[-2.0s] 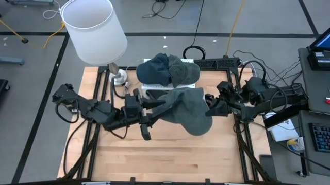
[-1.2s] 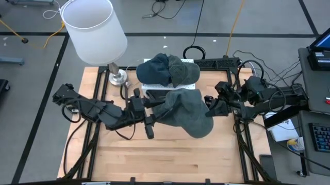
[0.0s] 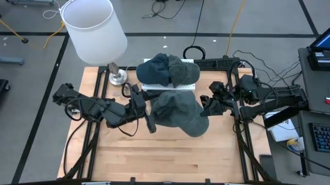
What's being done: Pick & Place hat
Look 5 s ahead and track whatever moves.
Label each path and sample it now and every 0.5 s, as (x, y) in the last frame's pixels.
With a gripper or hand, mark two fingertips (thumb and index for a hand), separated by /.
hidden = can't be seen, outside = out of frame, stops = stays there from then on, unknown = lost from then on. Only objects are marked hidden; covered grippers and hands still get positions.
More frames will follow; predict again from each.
gray-green baseball cap: (179, 112) (180, 115) (180, 121) (178, 120) (176, 101) (175, 82) (171, 66) (169, 63) (176, 59) (179, 59) (179, 61)
robot's left gripper: (162, 93)/(169, 106) (169, 109)/(169, 110) (174, 118)/(173, 118) (173, 120)/(173, 120) (177, 99)/(176, 99) (177, 71)/(177, 71) (176, 54)/(176, 54) (178, 52)/(178, 53) (186, 50)/(186, 51) (193, 49)/(194, 50) (186, 49)/(186, 49)
robot's right gripper: (201, 114)/(201, 114) (204, 118)/(204, 118) (208, 124)/(206, 123) (204, 119)/(200, 116) (211, 109)/(206, 105) (207, 100)/(204, 96) (206, 98)/(203, 94) (206, 98)/(203, 94) (206, 98)/(203, 94) (202, 99)/(200, 95) (201, 99)/(199, 95)

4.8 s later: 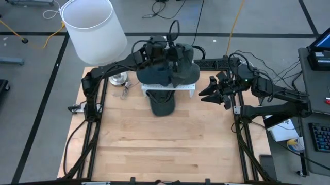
gray-green baseball cap: (179, 60) (179, 63) (182, 67) (183, 69) (184, 69) (184, 69) (183, 68) stops
human hand: outside (152, 181)/(159, 184) (152, 180)/(164, 182) (152, 180)/(167, 181) (152, 180)/(167, 180) outside outside outside outside (152, 182)/(158, 175) (155, 183)/(158, 177)
robot's left gripper: (189, 49)/(189, 50) (183, 52)/(183, 53) (182, 57)/(182, 58) (178, 60)/(178, 61) (180, 59)/(180, 63) (179, 58)/(180, 65) (174, 54)/(175, 60) (175, 44)/(178, 50) (170, 31)/(173, 36) (173, 47)/(176, 52) (175, 49)/(178, 54)

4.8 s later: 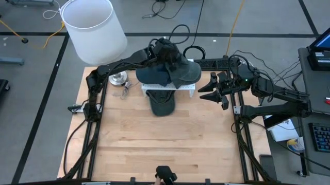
robot's left gripper: (174, 50)/(177, 55) (177, 50)/(180, 55) (179, 58)/(182, 62) (177, 71)/(179, 76) (178, 79)/(179, 84) (178, 80)/(179, 85) stops
robot's right gripper: (200, 97)/(198, 92) (196, 91)/(196, 85) (191, 92)/(191, 86) (191, 91)/(192, 87) (189, 91)/(190, 88) (189, 84)/(190, 80) (189, 81)/(190, 77) (190, 78)/(190, 78) (189, 79)/(189, 79) (189, 77)/(189, 77) (184, 86)/(186, 82)

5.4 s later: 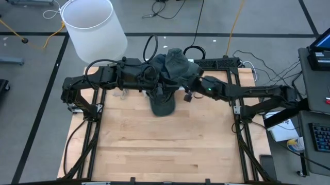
robot's left gripper: (177, 83)/(178, 87) (169, 77)/(170, 81) (145, 73)/(146, 79) (144, 74)/(145, 80) (144, 76)/(145, 82) (144, 77)/(145, 82) (144, 78)/(145, 84) (144, 78)/(145, 84) (144, 78)/(145, 84) (144, 79)/(145, 85) (146, 83)/(147, 90)
robot's right gripper: (179, 83)/(182, 77) (174, 75)/(177, 68) (175, 75)/(178, 68) (175, 70)/(175, 70) (181, 68)/(181, 68) (180, 79)/(180, 78) (179, 69)/(182, 64) (178, 53)/(180, 51) (173, 62)/(175, 59) (176, 61)/(179, 58) (181, 87)/(183, 84)

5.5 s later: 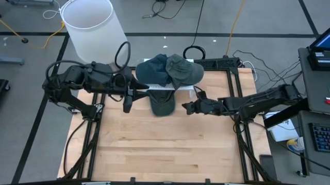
dark green baseball cap: (161, 100) (161, 100) (161, 100) (161, 100) (161, 100) (161, 100) (160, 100) (163, 112) (169, 106) (179, 83) (190, 70)
robot's left gripper: (149, 87)/(150, 93) (145, 91)/(146, 97) (134, 106)/(133, 114) (134, 95)/(133, 102) (129, 97)/(128, 103) stops
robot's right gripper: (182, 105)/(185, 104) (179, 109)/(183, 109) (171, 111)/(175, 111) (171, 108)/(175, 109) (170, 106)/(175, 106) (171, 105)/(175, 106) (171, 108)/(171, 108) (176, 121)/(176, 121) (184, 115)/(184, 115) (196, 96)/(196, 96) (208, 85)/(208, 85)

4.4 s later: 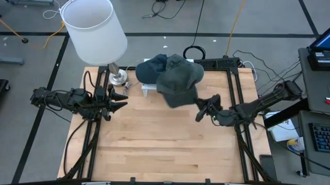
dark green baseball cap: (177, 86) (190, 71) (193, 67) (193, 57) (192, 51) (190, 55) (187, 60) (186, 62) stops
robot's right gripper: (193, 99)/(193, 99) (207, 86)/(207, 86) (212, 81)/(212, 81) (211, 70)/(211, 70) (208, 57)/(208, 57) (202, 57)/(202, 57) (199, 70)/(200, 69) (197, 73)/(198, 71) (192, 83)/(195, 79) (187, 98)/(190, 93) (185, 118)/(187, 111)

